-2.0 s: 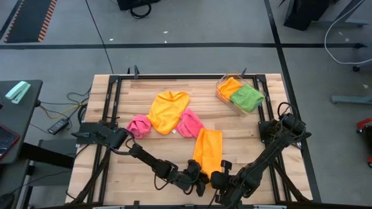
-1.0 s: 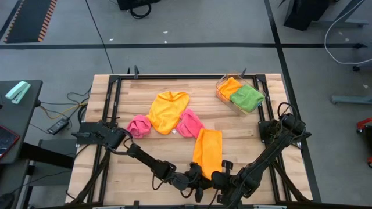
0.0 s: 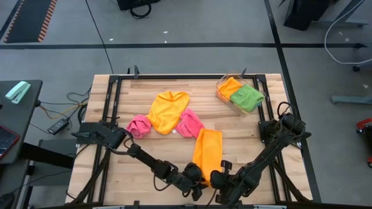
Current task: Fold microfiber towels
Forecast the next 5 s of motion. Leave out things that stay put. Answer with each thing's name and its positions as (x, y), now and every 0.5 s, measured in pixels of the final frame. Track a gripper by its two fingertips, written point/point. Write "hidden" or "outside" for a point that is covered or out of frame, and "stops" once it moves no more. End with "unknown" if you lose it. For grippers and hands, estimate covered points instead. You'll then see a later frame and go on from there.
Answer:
robot's left gripper: (206, 181)/(208, 186) (211, 180)/(213, 187) (212, 181)/(213, 186) (211, 182)/(211, 184) (211, 184)/(211, 185) (200, 181)/(200, 181) (194, 183)/(194, 184) (189, 181)/(189, 181) (186, 179)/(188, 185) (193, 179)/(194, 185) (193, 177)/(194, 181)
robot's right gripper: (213, 182)/(214, 181) (214, 183)/(214, 182) (216, 185)/(216, 185) (216, 186)/(216, 185) (218, 189)/(218, 184) (216, 183)/(217, 177) (215, 183)/(216, 177) (215, 183)/(216, 177) (214, 181)/(215, 175) (209, 166)/(209, 160) (212, 145)/(212, 140)

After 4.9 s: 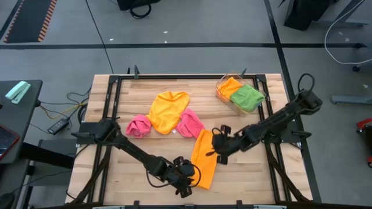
robot's left gripper: (193, 176)/(194, 181) (190, 178)/(191, 180) (190, 178)/(191, 181) (190, 178)/(191, 180) (190, 178)/(191, 179) (190, 178)/(191, 179) (190, 178)/(191, 179) (190, 178)/(191, 180) (190, 179)/(190, 181) (191, 178)/(191, 180) (189, 181)/(185, 188)
robot's right gripper: (212, 148)/(213, 143) (206, 136)/(207, 131) (204, 136)/(204, 131) (205, 138)/(204, 134) (205, 136)/(205, 135) (202, 131)/(202, 131) (203, 129)/(203, 129) (200, 128)/(200, 126) (204, 123)/(205, 118) (206, 158)/(206, 152) (210, 169)/(210, 164)

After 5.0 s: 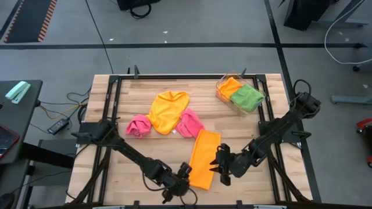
orange microfiber towel: (204, 159) (204, 160) (203, 160) (206, 156) (206, 156) (206, 156) (206, 155) (206, 153) (206, 152) (206, 150) (206, 149)
robot's left gripper: (189, 181)/(185, 188) (190, 179)/(185, 185) (187, 182)/(186, 183) (191, 178)/(190, 179) (192, 177)/(192, 178) (194, 174)/(194, 174) (195, 169)/(195, 169) (196, 163)/(196, 163) (196, 162)/(196, 162) (194, 159)/(195, 163) (194, 154)/(195, 159)
robot's right gripper: (210, 169)/(210, 164) (208, 169)/(209, 163) (210, 174)/(210, 168) (211, 177)/(211, 171) (207, 186)/(207, 179) (204, 188)/(204, 178) (206, 186)/(207, 176) (209, 180)/(210, 170) (206, 174)/(208, 168) (207, 170)/(207, 170) (208, 164)/(208, 163)

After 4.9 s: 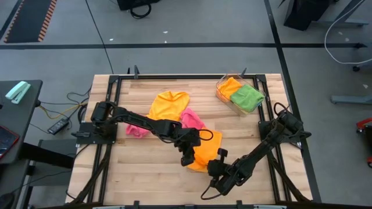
robot's left gripper: (194, 153)/(195, 159) (194, 156)/(194, 160) (194, 156)/(194, 160) (193, 158)/(193, 161) (194, 157)/(194, 161) (197, 158)/(197, 161) (200, 149)/(200, 151) (203, 142)/(203, 144) (201, 159)/(200, 160) (200, 158)/(194, 167) (198, 153)/(194, 161)
robot's right gripper: (208, 165)/(208, 164) (209, 159)/(209, 159) (209, 155)/(209, 154) (211, 153)/(211, 152) (212, 156)/(213, 150) (211, 155)/(213, 148) (211, 163)/(212, 156) (213, 160)/(215, 153) stops

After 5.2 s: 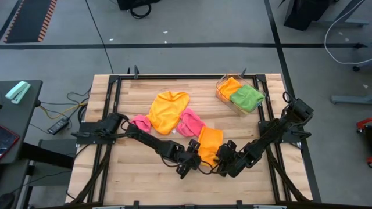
orange microfiber towel: (209, 146) (209, 147) (210, 149) (211, 151) (209, 158) (207, 168) (204, 176) (203, 177) (201, 174) (200, 172) (200, 171)
robot's left gripper: (198, 154)/(195, 160) (197, 159)/(196, 160) (202, 162)/(202, 163) (204, 162)/(204, 163) (204, 161)/(203, 167) (196, 165)/(194, 170) (193, 168)/(192, 171) (190, 163)/(190, 166) (189, 167)/(189, 170) (190, 165)/(190, 167) (193, 171)/(192, 172)
robot's right gripper: (214, 160)/(216, 155) (214, 165)/(215, 158) (208, 168)/(209, 158) (210, 167)/(211, 158) (211, 171)/(211, 170) (211, 188)/(210, 188) (207, 178)/(207, 177) (206, 183)/(206, 182) (204, 177)/(204, 176) (203, 176)/(203, 172) (202, 175)/(202, 170)

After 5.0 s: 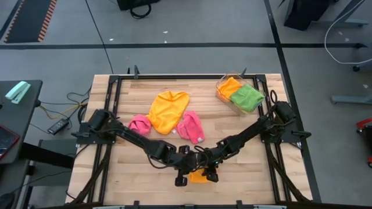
orange microfiber towel: (200, 171) (199, 170) (199, 169) (200, 168) (199, 167) (199, 167) (201, 169) (202, 170) (205, 167) (210, 154) (219, 127)
robot's left gripper: (193, 171)/(192, 172) (190, 172)/(190, 173) (195, 166)/(195, 167) (192, 165)/(192, 166) (189, 164)/(189, 164) (190, 164)/(190, 165) (191, 163)/(191, 164) (191, 163)/(191, 164) (188, 166)/(188, 167) (189, 164)/(189, 165) (190, 163)/(190, 163)
robot's right gripper: (202, 175)/(202, 170) (201, 174)/(200, 169) (200, 173)/(200, 168) (200, 172)/(199, 163) (198, 166)/(197, 156) (196, 162)/(196, 153) (198, 162)/(198, 154) (202, 167)/(201, 162) (204, 164)/(203, 164) (209, 150)/(209, 150) (219, 124)/(219, 124)

